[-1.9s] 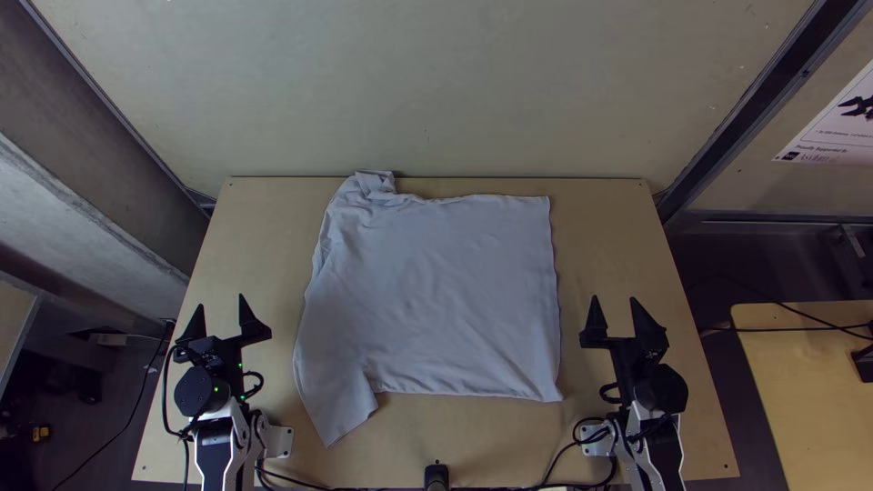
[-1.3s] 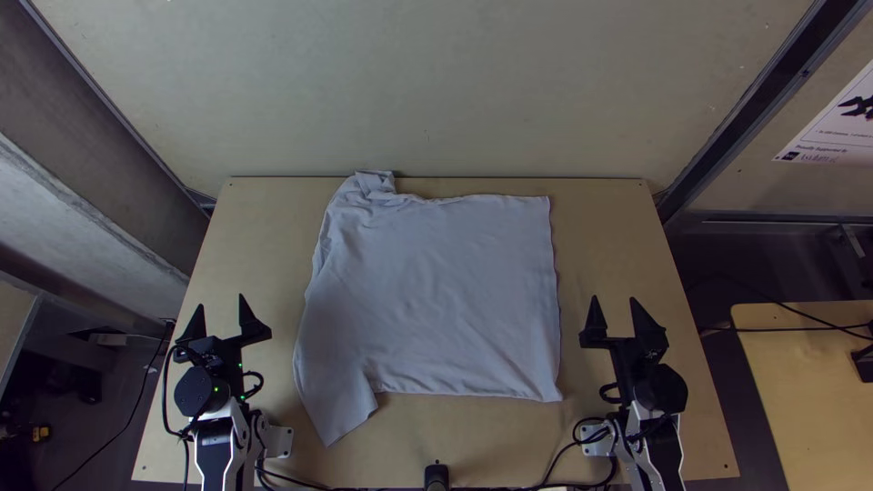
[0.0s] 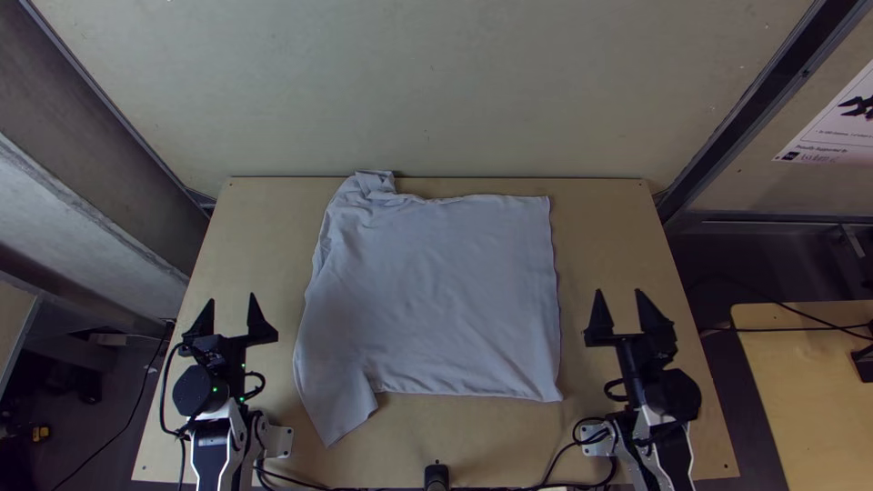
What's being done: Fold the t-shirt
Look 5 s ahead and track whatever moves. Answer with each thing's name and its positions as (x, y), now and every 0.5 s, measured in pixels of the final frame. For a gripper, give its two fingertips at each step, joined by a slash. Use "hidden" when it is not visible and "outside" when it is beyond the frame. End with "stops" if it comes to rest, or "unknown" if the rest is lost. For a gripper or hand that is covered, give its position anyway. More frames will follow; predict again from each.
robot's left gripper: (214, 300)/(259, 293) (174, 222)/(230, 219) (215, 142)/(267, 144) (269, 139)/(310, 139) (298, 159)/(332, 156) (323, 180)/(353, 179) (325, 183)/(355, 183) (328, 184)/(357, 181) (323, 168)/(354, 164) stops
robot's right gripper: (596, 288)/(637, 288) (634, 206)/(684, 208) (630, 125)/(681, 133) (585, 130)/(627, 137) (562, 165)/(596, 177) (557, 178)/(590, 189) (559, 172)/(592, 183) (553, 180)/(584, 191) (536, 189)/(565, 199) (528, 193)/(556, 202) (532, 182)/(560, 192)

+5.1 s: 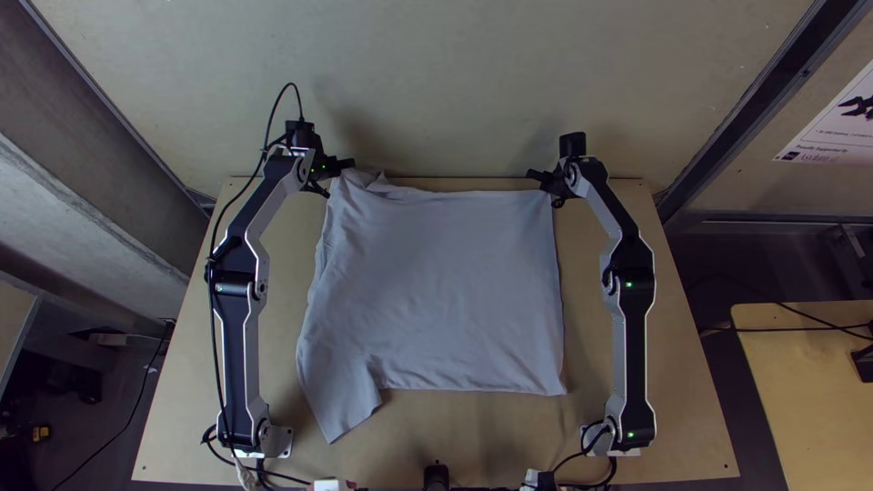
robot's left gripper: (318, 167)/(348, 162) (311, 168)/(337, 163) (329, 175)/(329, 175) (317, 186)/(317, 186) (312, 196)/(312, 196) (310, 231)/(310, 231) (306, 257)/(306, 257) (286, 268)/(318, 263) (271, 275)/(305, 270) (284, 330)/(320, 333) (289, 371)/(326, 381)
robot's right gripper: (533, 180)/(562, 190) (540, 166)/(569, 176) (540, 162)/(571, 172) (544, 180)/(576, 188) (548, 191)/(582, 199) (548, 217)/(583, 224) (546, 242)/(580, 248) (551, 252)/(585, 259) (575, 249)/(613, 258) (580, 277)/(620, 284) (579, 284)/(620, 291)

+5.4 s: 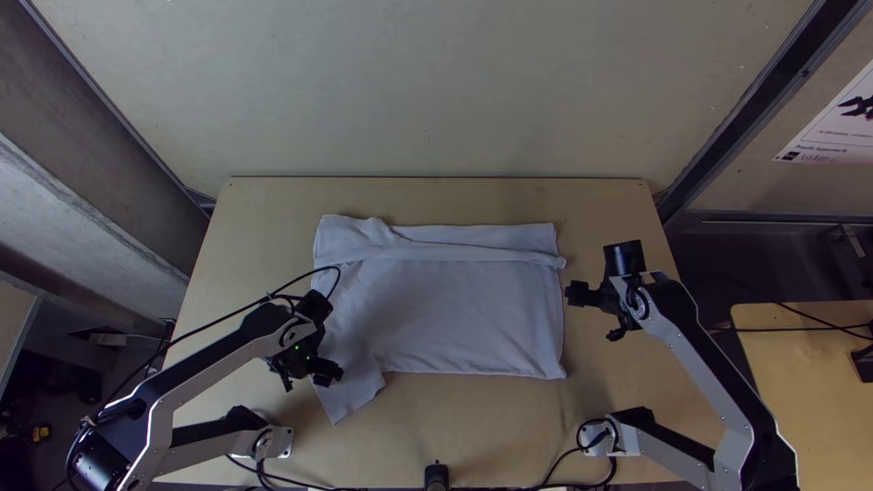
light grey t-shirt: (427, 303) (428, 303) (430, 301) (429, 300) (429, 294) (430, 283) (431, 273) (430, 265) (430, 259) stops
robot's left gripper: (292, 375)/(329, 385) (301, 369)/(336, 380) (283, 347)/(320, 352) (273, 346)/(310, 350) (271, 345)/(309, 349) (286, 327)/(286, 327) (286, 290)/(286, 290) (296, 252)/(296, 252) (306, 235)/(306, 235) (318, 232)/(318, 232) (303, 236)/(335, 238)
robot's right gripper: (575, 292)/(615, 298) (564, 330)/(604, 332) (548, 357)/(586, 355) (542, 376)/(579, 372) (533, 377)/(570, 371) (545, 349)/(582, 346) (552, 311)/(589, 310) (547, 276)/(584, 275) (540, 251)/(575, 251) (535, 245)/(568, 243) (537, 240)/(570, 237)

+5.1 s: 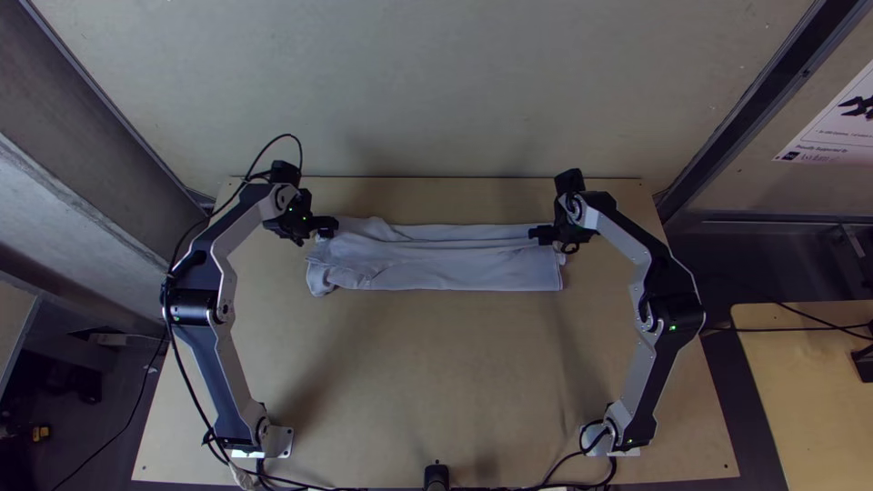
light grey t-shirt: (431, 256) (431, 256) (431, 256) (431, 256) (432, 256) (436, 256) (404, 255) (331, 255) (300, 251) (316, 251) (338, 254)
robot's left gripper: (301, 235)/(333, 235) (283, 230)/(311, 219) (290, 262)/(310, 243) (298, 271)/(313, 250) (332, 267)/(349, 251) (345, 264)/(368, 251) (314, 260)/(343, 251) (225, 253)/(259, 247) (188, 230)/(230, 236) (226, 214)/(266, 233) (273, 217)/(310, 239)
robot's right gripper: (540, 241)/(574, 239) (567, 216)/(604, 218) (582, 204)/(621, 210) (581, 217)/(620, 222) (581, 219)/(621, 225) (581, 233)/(620, 239) (582, 235)/(621, 243) (573, 230)/(612, 238) (571, 237)/(609, 247) (573, 239)/(612, 249) (579, 245)/(617, 257)

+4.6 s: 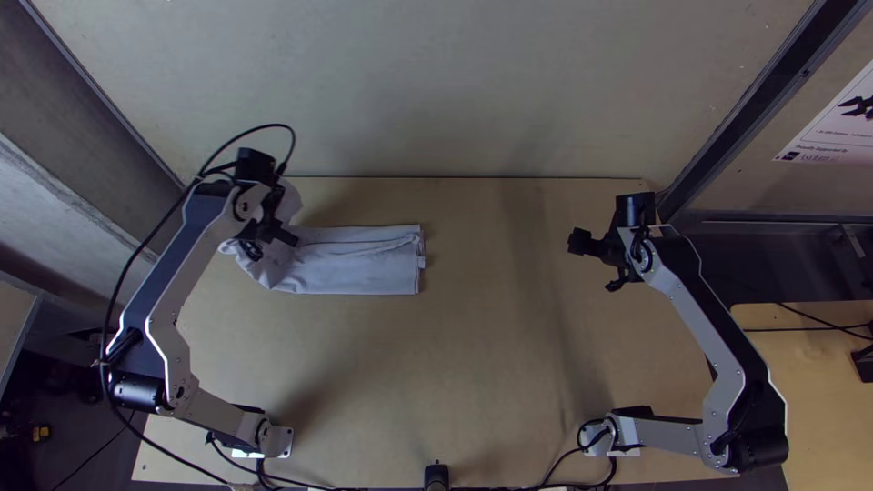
light grey t-shirt: (321, 251) (341, 254) (355, 257) (364, 258) (371, 262) stops
robot's left gripper: (235, 215)/(275, 236) (283, 217)/(319, 239) (322, 229)/(355, 251) (364, 241)/(392, 264) (442, 264)/(475, 274) (419, 223)/(456, 232) (299, 159)/(343, 162) (185, 169)/(239, 168) (182, 255)/(236, 253) (198, 279)/(250, 279) (227, 288)/(273, 289)
robot's right gripper: (575, 241)/(613, 251) (580, 246)/(618, 257) (581, 251)/(619, 262) (580, 263)/(617, 274) (569, 279)/(606, 289) (597, 222)/(638, 231) (642, 134)/(696, 137) (674, 154)/(740, 156) (658, 245)/(720, 242) (636, 283)/(690, 280) (601, 286)/(646, 285)

